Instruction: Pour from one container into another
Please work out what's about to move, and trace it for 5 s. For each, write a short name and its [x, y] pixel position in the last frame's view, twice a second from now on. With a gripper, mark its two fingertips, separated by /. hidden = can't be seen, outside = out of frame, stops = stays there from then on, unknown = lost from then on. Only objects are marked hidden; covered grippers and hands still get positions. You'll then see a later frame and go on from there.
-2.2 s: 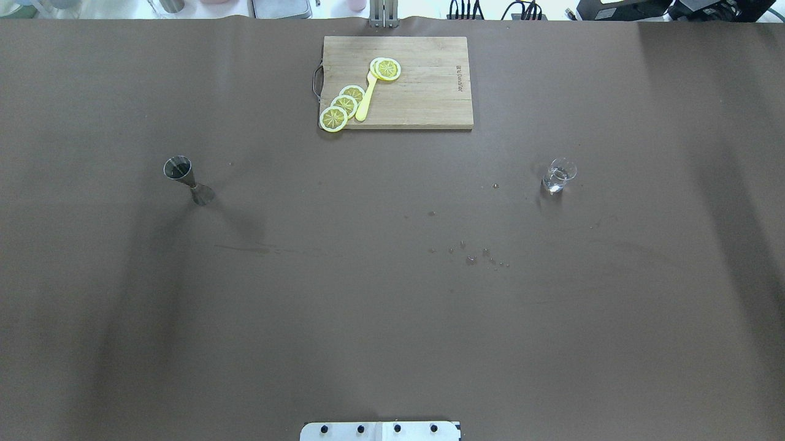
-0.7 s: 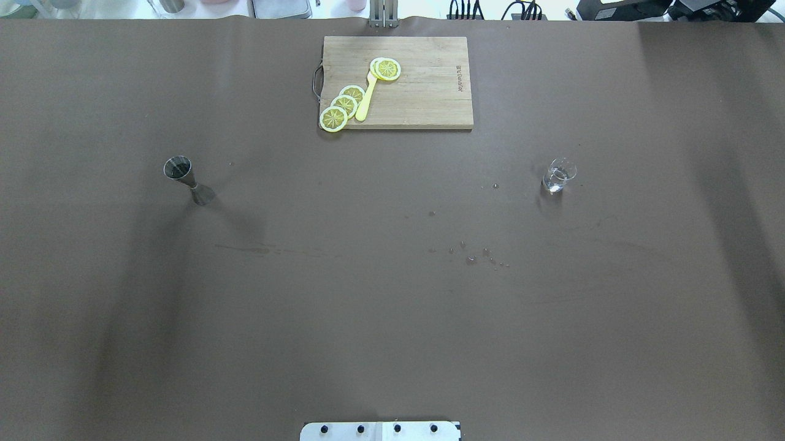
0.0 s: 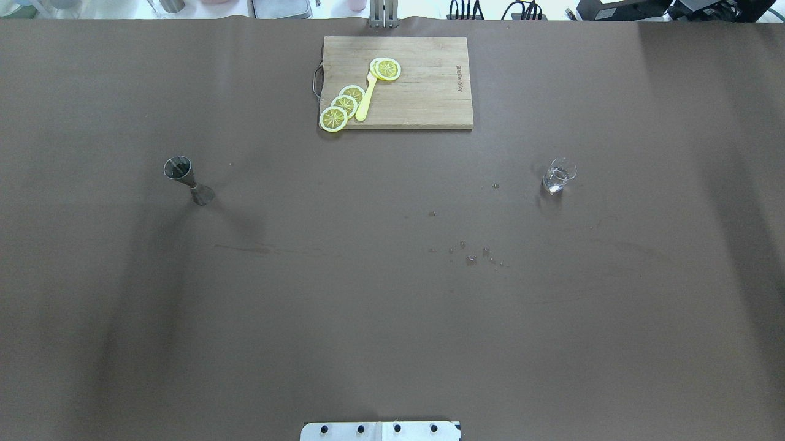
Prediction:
robot's left gripper: outside outside outside outside outside outside outside outside outside [30, 134]/[85, 128] [127, 187]/[182, 181]
robot's right gripper: outside outside outside outside [776, 134]/outside [737, 115]/[769, 96] [724, 104]/[754, 80] [715, 103]/[743, 75] [705, 113]/[734, 87] [709, 135]/[738, 111] [689, 145]/[715, 117]

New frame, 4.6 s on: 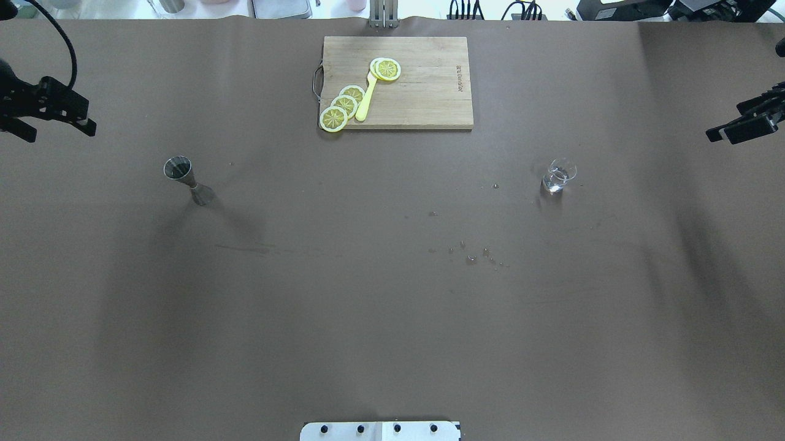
robot's left gripper: [39, 138]/[95, 133] [138, 193]/[193, 187] [131, 215]/[183, 211] [143, 218]/[195, 219] [164, 210]/[214, 211] [161, 210]/[209, 209] [162, 208]/[208, 206] [161, 197]/[207, 194] [167, 183]/[211, 179] stops
robot's right gripper: [708, 136]/[737, 111] [685, 148]/[710, 119] [650, 179]/[666, 145] [624, 193]/[633, 155] [602, 186]/[607, 148] [601, 188]/[606, 150] [601, 191]/[604, 154] [600, 198]/[602, 160] [591, 192]/[594, 154] [574, 195]/[578, 157] [571, 197]/[574, 160]

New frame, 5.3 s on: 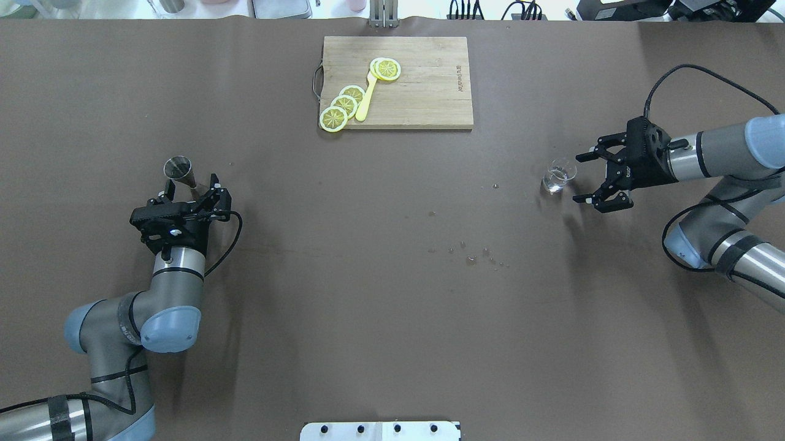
steel jigger: [185, 179] [185, 179] [185, 175] [184, 161] [194, 125] [241, 103] [283, 93] [311, 115] [339, 138] [367, 168] [387, 195]
robot's left gripper: [174, 182]/[215, 177] [178, 180]/[213, 175] [190, 174]/[201, 172] [180, 145]/[192, 145] [193, 130]/[205, 131] [244, 110]/[255, 114] [282, 98]/[293, 104] [313, 120]/[322, 127] [338, 145]/[346, 153] [391, 190]/[397, 199] [381, 197]/[387, 208]
robot's right gripper: [573, 199]/[576, 161] [571, 198]/[573, 160] [565, 194]/[567, 157] [560, 193]/[563, 156] [555, 197]/[558, 162] [553, 200]/[556, 166] [551, 199]/[554, 170] stops

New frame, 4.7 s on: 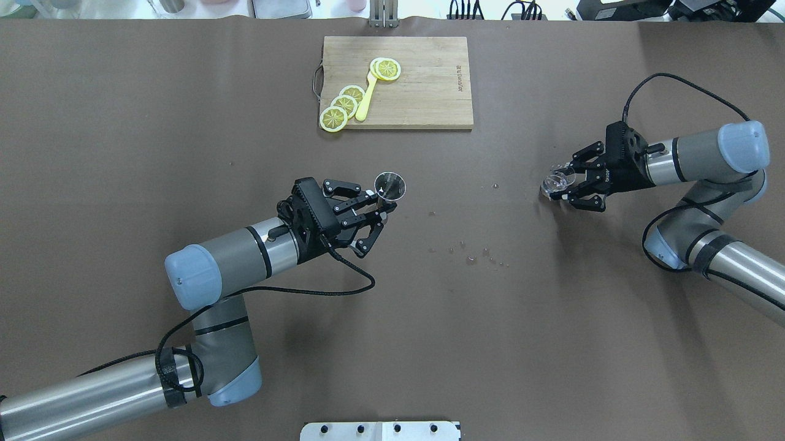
small clear glass cup: [558, 181] [563, 172] [571, 160] [581, 143] [581, 131] [570, 122] [559, 112] [551, 118] [544, 124] [535, 130] [517, 130]
robot's right gripper: [550, 196]/[552, 176] [551, 193]/[554, 173] [561, 176]/[563, 156] [570, 161]/[571, 140] [575, 140]/[576, 117] [558, 124]/[563, 100] [539, 134]/[547, 110] [528, 149]/[533, 124] [526, 153]/[528, 128] [531, 152]/[533, 127] [531, 145]/[535, 119]

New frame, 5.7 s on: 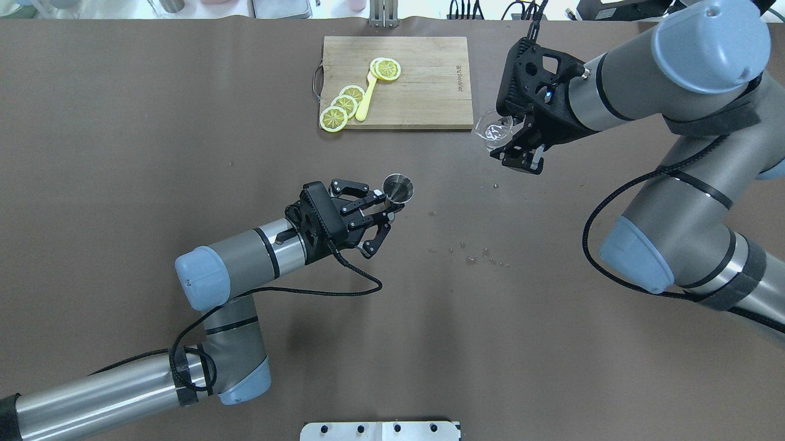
small clear glass cup: [494, 131] [480, 132] [481, 134] [476, 138] [468, 142] [463, 143] [453, 150] [450, 155] [448, 159] [444, 172] [439, 178]
robot's right gripper: [495, 155]/[501, 128] [483, 157]/[487, 128] [486, 159]/[489, 130] [484, 161]/[487, 131] [476, 166]/[478, 137] [471, 167]/[474, 137] [463, 173]/[466, 144] [461, 180]/[463, 151] [462, 186]/[464, 156] [458, 196]/[460, 166] [453, 199]/[454, 169]

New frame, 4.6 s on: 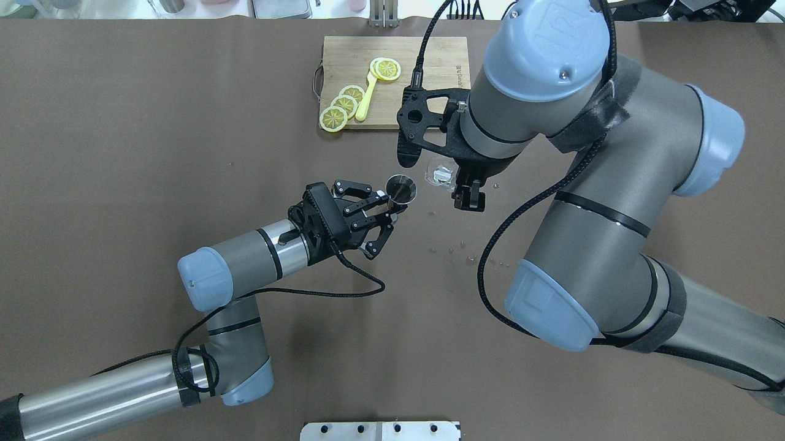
small clear glass cup: [443, 174] [438, 178] [433, 185] [431, 187] [428, 187] [426, 187] [429, 187] [424, 189] [420, 190] [420, 190] hidden
robot's right gripper: [458, 196]/[460, 167] [452, 200]/[454, 170] [449, 206]/[450, 176] [445, 208]/[447, 178] [446, 208]/[449, 178] [447, 207]/[450, 177] [454, 209]/[457, 180] [449, 207]/[453, 178] stops

